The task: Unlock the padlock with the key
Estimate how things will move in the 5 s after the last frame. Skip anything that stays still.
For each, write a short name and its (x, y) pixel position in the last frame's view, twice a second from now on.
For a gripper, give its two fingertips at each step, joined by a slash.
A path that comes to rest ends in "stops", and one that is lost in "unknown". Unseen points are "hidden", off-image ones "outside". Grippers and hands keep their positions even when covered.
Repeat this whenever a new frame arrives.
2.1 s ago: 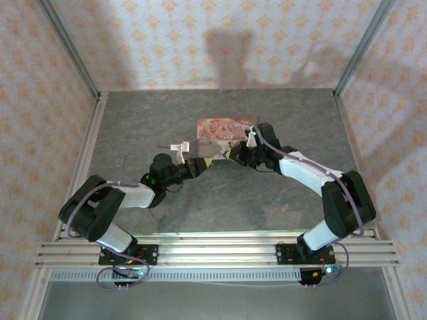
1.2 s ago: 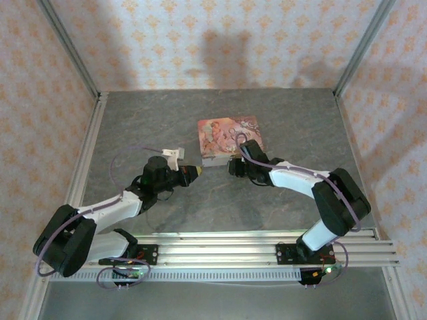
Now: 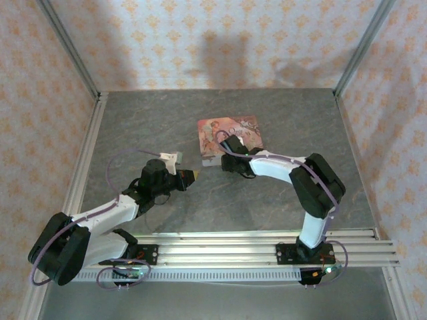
pink illustrated box: (230, 141) (229, 140) (228, 139) (224, 141) (221, 143) stops
small key: (199, 171) (198, 173) (198, 174) (202, 172) (205, 170) (206, 168) (209, 163) (211, 160) stops
robot's left gripper: (196, 173)/(196, 173) (195, 175)/(195, 175) (194, 177)/(194, 177) (200, 181)/(200, 181) (203, 172)/(203, 172) (202, 172)/(202, 172) (206, 164)/(206, 164) (208, 160)/(208, 160) stops
robot's right gripper: (227, 163)/(237, 162) (229, 162)/(235, 161) (227, 163)/(230, 162) (221, 164)/(224, 164) (220, 159)/(222, 160) (214, 155)/(217, 156) stops

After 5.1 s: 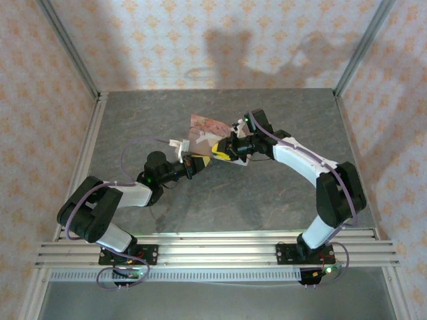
pink illustrated box: (219, 141) (222, 140) (220, 141) (220, 142) (220, 142) (221, 142) (219, 143) (218, 143) (217, 143) (213, 144) (209, 144)
small padlock: (213, 155) (216, 155) (216, 157) (217, 159) (217, 159) (217, 158) (216, 159) (216, 159) (216, 162) (216, 168) (216, 171)
small key: (211, 158) (213, 158) (215, 161) (214, 161) (215, 161) (215, 161) (214, 161) (214, 161) (214, 164) (215, 170) (215, 173)
robot's left gripper: (209, 158)/(209, 158) (212, 159)/(212, 159) (213, 162)/(213, 162) (211, 162)/(211, 162) (212, 161)/(213, 161) (213, 160)/(214, 160) (211, 162)/(211, 162) (214, 159)/(214, 159) (212, 161)/(212, 161) (215, 172)/(215, 172) (217, 175)/(217, 175)
robot's right gripper: (215, 152)/(216, 154) (216, 153)/(218, 155) (217, 155)/(219, 157) (217, 158)/(219, 159) (218, 156)/(220, 158) (218, 156)/(220, 157) (217, 158)/(219, 159) (217, 156)/(218, 158) (215, 158)/(216, 159) (216, 166)/(218, 168) (217, 169)/(219, 170)

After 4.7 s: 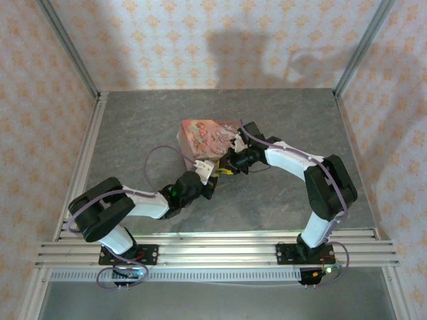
pink illustrated box: (211, 145) (208, 144) (207, 143) (207, 143) (207, 143) (206, 142) (205, 142) stops
small padlock: (216, 171) (216, 171) (213, 172) (212, 171) (211, 171) (210, 169) (209, 167) (208, 166) hidden hidden hidden
small key: (216, 173) (215, 173) (212, 175) (212, 177) (211, 178) (209, 178) (206, 177) (203, 177) (201, 178) (199, 179) (197, 179)
robot's left gripper: (217, 175)/(217, 175) (216, 175)/(216, 175) (213, 177)/(213, 177) (213, 180)/(213, 180) (214, 182)/(214, 182) (212, 182)/(212, 182) (207, 182)/(208, 182) (205, 182)/(205, 182) (203, 183)/(203, 183) (201, 183)/(202, 183) (199, 185)/(199, 185)
robot's right gripper: (218, 169)/(220, 171) (216, 169)/(218, 170) (211, 170)/(215, 171) (209, 168)/(217, 170) (212, 168)/(220, 172) (217, 170)/(226, 173) (213, 167)/(222, 169) (210, 166)/(218, 166) (204, 168)/(212, 167) (207, 167)/(217, 166) (207, 166)/(215, 165)

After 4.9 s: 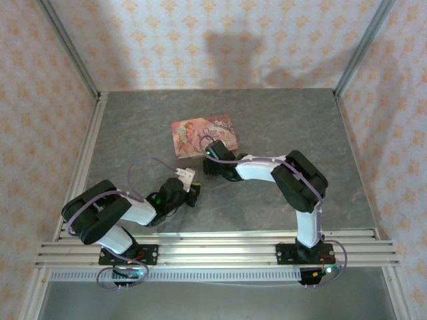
pink illustrated box: (204, 140) (203, 138) (201, 137) (200, 135) (199, 134) (198, 134) (200, 134) (202, 134) (205, 134) (207, 135) (208, 139)
small key: (197, 179) (197, 180) (197, 180) (194, 178) (190, 176) (185, 173) (189, 175) (196, 178) (203, 174) (207, 165) (208, 159)
robot's left gripper: (199, 185)/(199, 185) (199, 185)/(199, 185) (199, 185)/(199, 185) (193, 180)/(193, 180) (185, 176)/(185, 176) (185, 177)/(186, 177) (185, 177)/(185, 177) (192, 180)/(192, 181) (202, 177)/(202, 177) (203, 169)/(204, 169) (207, 163)/(207, 163)
robot's right gripper: (207, 166)/(217, 165) (202, 164)/(211, 163) (206, 164)/(206, 164) (200, 160)/(205, 160) (200, 160)/(209, 159) (197, 158)/(205, 157) (199, 155)/(200, 155) (209, 156)/(210, 156) (214, 149)/(215, 150) stops

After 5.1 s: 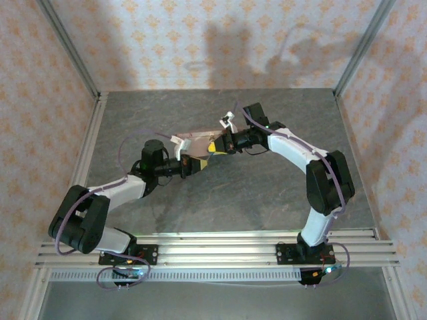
robot's left gripper: (206, 162)/(206, 163) (205, 163)/(205, 163) (207, 164)/(207, 164) (208, 164)/(208, 164) (207, 160)/(207, 160) (204, 160)/(204, 160) (201, 159)/(201, 159) (200, 155)/(200, 155) (201, 158)/(201, 158) stops
robot's right gripper: (211, 150)/(211, 150) (211, 153)/(212, 153) (213, 156)/(213, 156) (215, 158)/(215, 158) (214, 156)/(214, 156) (212, 154)/(213, 154) stops

